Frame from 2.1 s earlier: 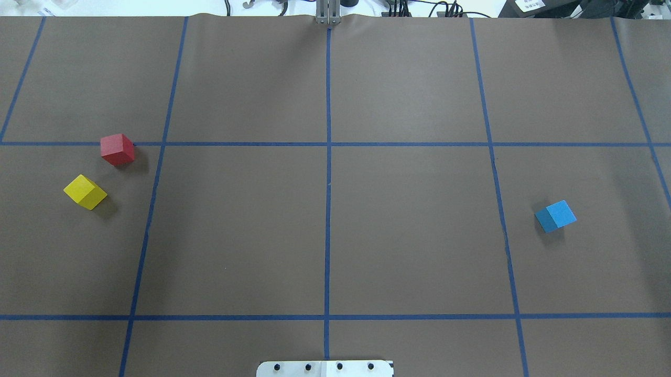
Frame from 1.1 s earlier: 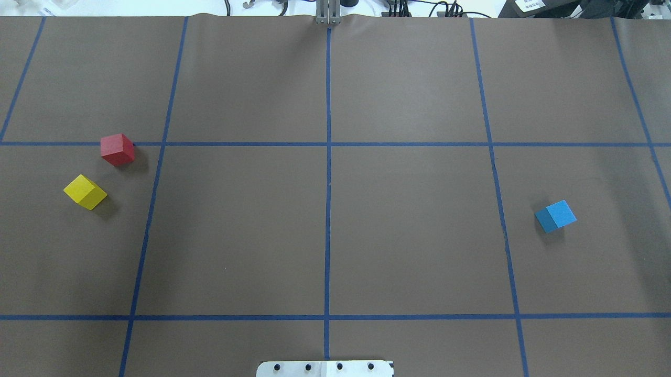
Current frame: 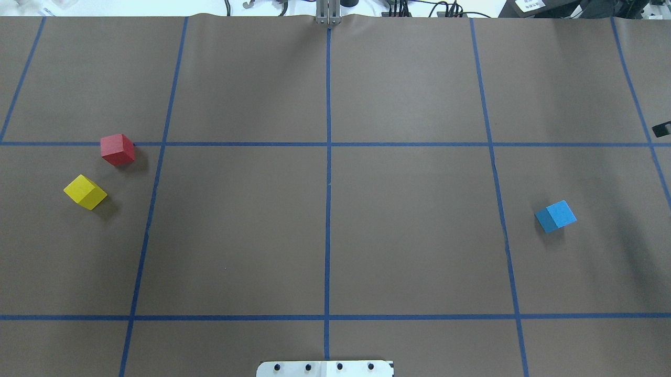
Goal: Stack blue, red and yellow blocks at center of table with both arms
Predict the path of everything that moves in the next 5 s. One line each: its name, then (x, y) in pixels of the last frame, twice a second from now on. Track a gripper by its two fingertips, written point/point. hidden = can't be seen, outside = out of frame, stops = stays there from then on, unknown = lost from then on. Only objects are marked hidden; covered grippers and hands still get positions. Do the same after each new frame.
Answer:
blue block: (556, 216) (556, 216) (556, 216) (555, 216) (554, 216) (543, 208) (511, 185) (440, 158) (364, 157) (342, 164) (337, 171)
robot's right gripper: (658, 132)/outside (570, 164)/(600, 154) (547, 198)/(578, 186) (546, 219)/(577, 208) (542, 227)/(572, 217) (540, 222)/(559, 215) (501, 194)/(519, 188) (431, 162)/(451, 157) (348, 158)/(369, 157) (321, 177)/(343, 177) (318, 181)/(342, 180)

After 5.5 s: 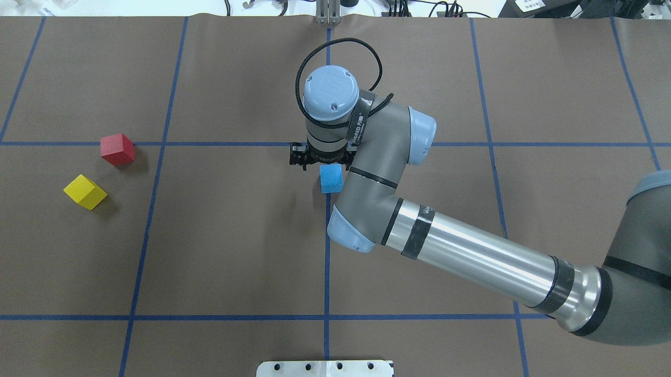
red block: (117, 149) (117, 149) (117, 149) (117, 149) (117, 149) (118, 149) (122, 149) (137, 134) (160, 114) (244, 123) (306, 145)
robot's left gripper: outside outside outside (32, 132)/(71, 142) (83, 141)/(122, 140) (94, 141)/(132, 140) (108, 155)/(143, 156) (120, 153)/(141, 155) (156, 125)/(179, 127) (237, 134)/(262, 135) (299, 156)/(323, 157)
robot's right gripper: (307, 168)/(345, 168) (341, 107)/(380, 109) (441, 64)/(479, 60) (558, 60)/(593, 47) (626, 71)/(660, 58) outside outside outside outside outside outside

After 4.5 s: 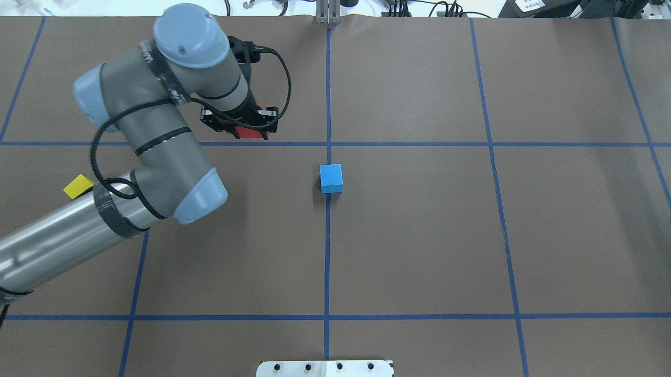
red block: (248, 124) (310, 146) (320, 156) (325, 163) (329, 168) stops
robot's left gripper: (242, 136)/(267, 136) (301, 157)/(325, 158) (313, 169)/(336, 170) (316, 177)/(339, 179) (317, 179)/(340, 181) (317, 180)/(341, 182) (319, 182)/(342, 184) (319, 182)/(342, 184) (316, 182)/(344, 184) (311, 174)/(352, 176) (236, 168)/(279, 177)

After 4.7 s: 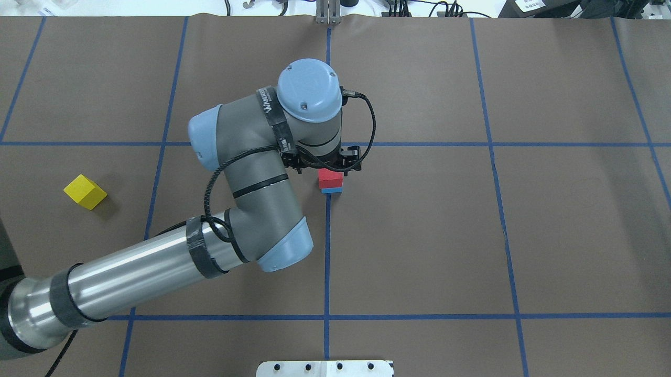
robot's left gripper: (300, 170)/(342, 173) (191, 171)/(233, 185) (90, 177)/(126, 200) (74, 186)/(103, 210) (72, 186)/(99, 209) (62, 172)/(90, 193) (74, 165)/(100, 184) (72, 167)/(98, 186) (77, 172)/(104, 189) (71, 180)/(98, 197) (73, 184)/(99, 201)

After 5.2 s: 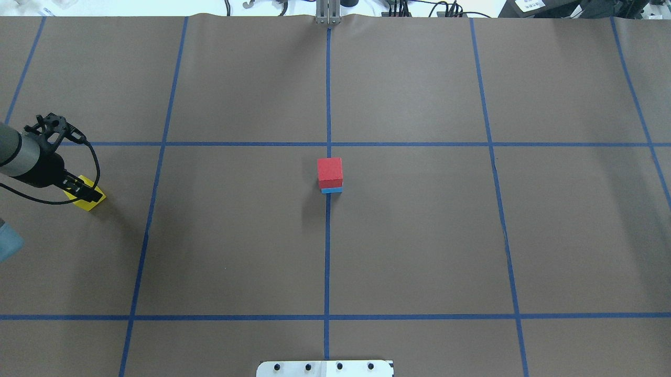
yellow block: (85, 193) (94, 185) (185, 164) (284, 157) (338, 161) (334, 159) (329, 158) (328, 161) (328, 162) stops
robot's left gripper: (79, 185)/(100, 199) (91, 178)/(108, 188) (160, 150)/(184, 154) (285, 153)/(312, 151) (330, 161)/(355, 158) (323, 157)/(348, 155) (317, 156)/(341, 154) (316, 158)/(341, 156) (315, 160)/(339, 158) (316, 161)/(340, 159) (317, 165)/(344, 163)

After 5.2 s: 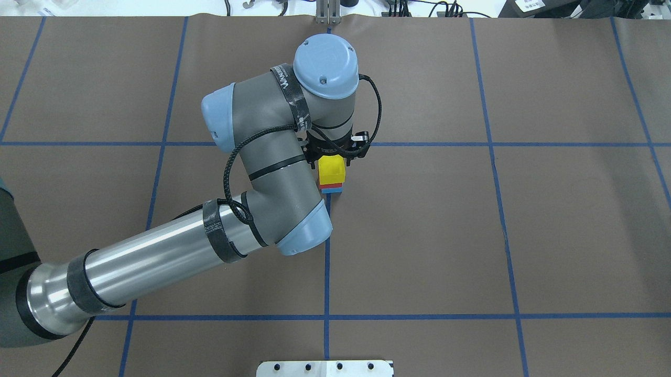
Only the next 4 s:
robot's left gripper: (315, 165)/(346, 163) (302, 163)/(347, 162) (181, 147)/(229, 158) outside/(19, 130) outside outside outside outside outside

